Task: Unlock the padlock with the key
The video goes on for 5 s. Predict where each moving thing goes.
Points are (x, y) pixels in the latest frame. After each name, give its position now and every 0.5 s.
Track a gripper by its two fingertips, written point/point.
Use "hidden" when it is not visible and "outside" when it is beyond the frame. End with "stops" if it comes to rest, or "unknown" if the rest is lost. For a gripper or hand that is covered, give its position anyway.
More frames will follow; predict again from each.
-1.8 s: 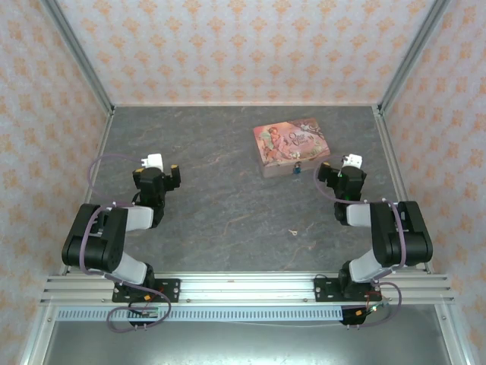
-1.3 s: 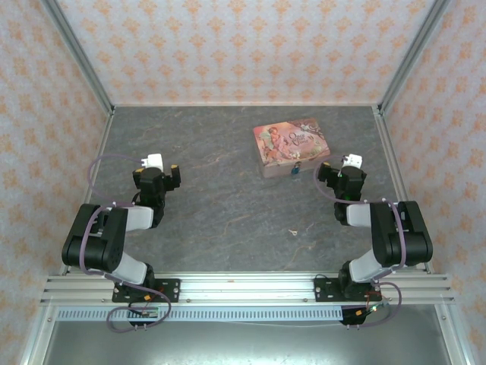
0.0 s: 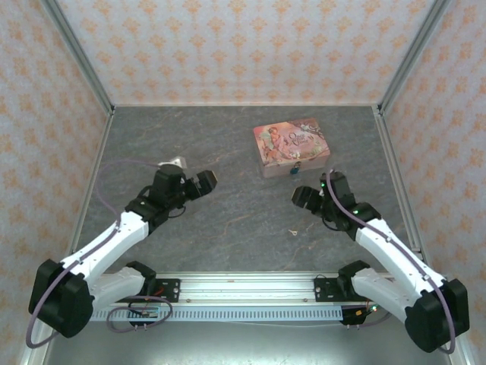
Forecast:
robot's left gripper: (190, 186)/(212, 177) (215, 202)/(236, 193) (215, 199)/(236, 190) (215, 197)/(236, 188) (215, 195)/(236, 185) (229, 186)/(246, 172) (241, 177)/(251, 169) (242, 166)/(250, 161) (256, 170)/(264, 168) (259, 174)/(264, 172) (261, 174)/(261, 174)
robot's right gripper: (298, 195)/(316, 203) (291, 227)/(304, 230) (293, 229)/(301, 230) (296, 232)/(297, 232) (293, 230)/(293, 230) (282, 202)/(282, 202) (268, 187)/(268, 187) (266, 173)/(266, 173) stops

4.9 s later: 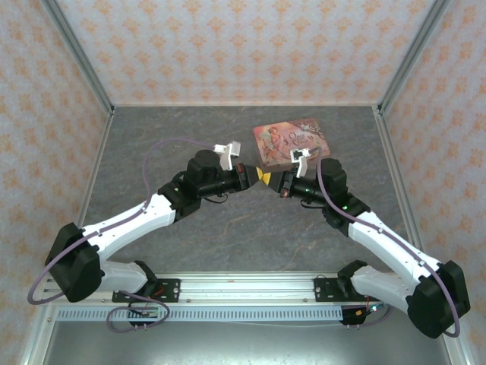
robot's left gripper: (262, 173)/(262, 173) (257, 170)/(257, 170) (261, 161)/(261, 161) (261, 160)/(261, 160) (262, 161)/(262, 161) (260, 158)/(264, 160) (231, 147)/(243, 140) (242, 172)/(250, 162) (252, 175)/(258, 168) (256, 171)/(256, 171) (257, 162)/(257, 162)
robot's right gripper: (264, 177)/(264, 177) (273, 172)/(279, 172) (265, 176)/(268, 174) (262, 175)/(264, 174) (262, 174)/(264, 174) (264, 173)/(264, 173) (275, 181)/(275, 181) (267, 180)/(267, 180) (260, 172)/(260, 172) (261, 175)/(261, 175) (270, 179)/(286, 168)

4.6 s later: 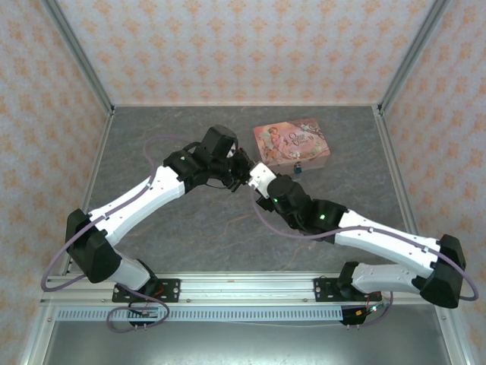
pink illustrated box: (292, 148) (292, 148) (292, 148) (292, 148) (292, 148) (292, 148) (292, 148) (292, 148) (290, 149) (288, 151) (276, 158)
small blue padlock: (298, 169) hidden hidden hidden hidden hidden hidden (298, 169) (294, 171) (290, 173) (276, 181)
robot's left gripper: (257, 172)/(257, 172) (258, 155)/(258, 155) (262, 139)/(262, 139) (265, 142)/(265, 142) (265, 144)/(265, 144) (265, 143)/(265, 143) (248, 142)/(261, 143) (238, 158)/(257, 150) (250, 164)/(269, 155) (247, 170)/(265, 160) (230, 179)/(249, 168)
robot's right gripper: (260, 178)/(265, 174) (271, 178)/(285, 169) (267, 166)/(269, 159) (267, 158)/(268, 153) (266, 152)/(266, 149) (264, 152)/(264, 152) (275, 159)/(275, 159) (300, 175)/(300, 175) (304, 180)/(304, 180) stops

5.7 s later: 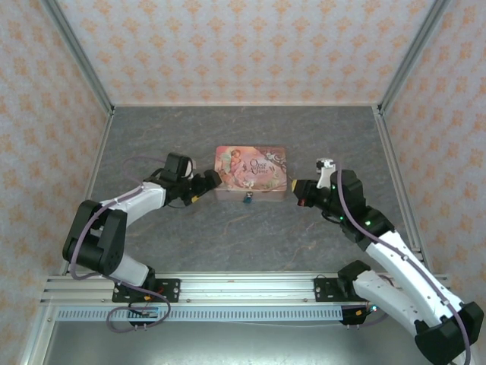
small blue padlock: (248, 198) (238, 193) (238, 193) (238, 193) (238, 193) (238, 193) (239, 194) hidden hidden hidden hidden
robot's left gripper: (200, 196)/(218, 183) (192, 182)/(211, 169) (188, 177)/(210, 172) (198, 195)/(219, 194) (209, 197)/(227, 197) (226, 199)/(240, 201) (231, 194)/(244, 197) (238, 194)/(248, 196) (240, 195)/(248, 196) (239, 192)/(247, 193) (241, 192)/(245, 192)
robot's right gripper: (295, 182)/(295, 182) (277, 182)/(277, 182) (266, 176)/(266, 176) (260, 172)/(260, 172) (260, 175)/(260, 175) stops

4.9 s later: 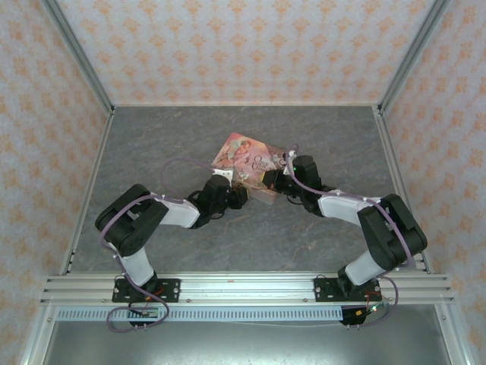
small silver key: hidden hidden (266, 209) (263, 204) (259, 200) (256, 198) stops
robot's right gripper: (262, 177)/(262, 177) (275, 181)/(275, 181) (271, 211)/(271, 211) (266, 206)/(266, 206) (262, 201)/(262, 201) (259, 199)/(259, 199) stops

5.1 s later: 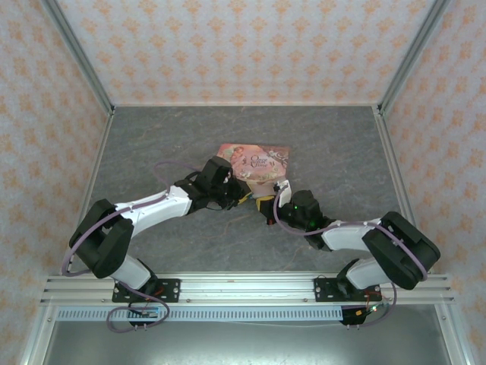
robot's left gripper: (248, 195)/(250, 192) (248, 195)/(250, 192) (248, 195)/(250, 192) (249, 192)/(252, 189) (250, 194)/(253, 191) (250, 195)/(253, 193) (250, 196)/(252, 193) (248, 195)/(251, 192) (250, 198)/(253, 195) (247, 204)/(255, 194) (238, 206)/(244, 197)

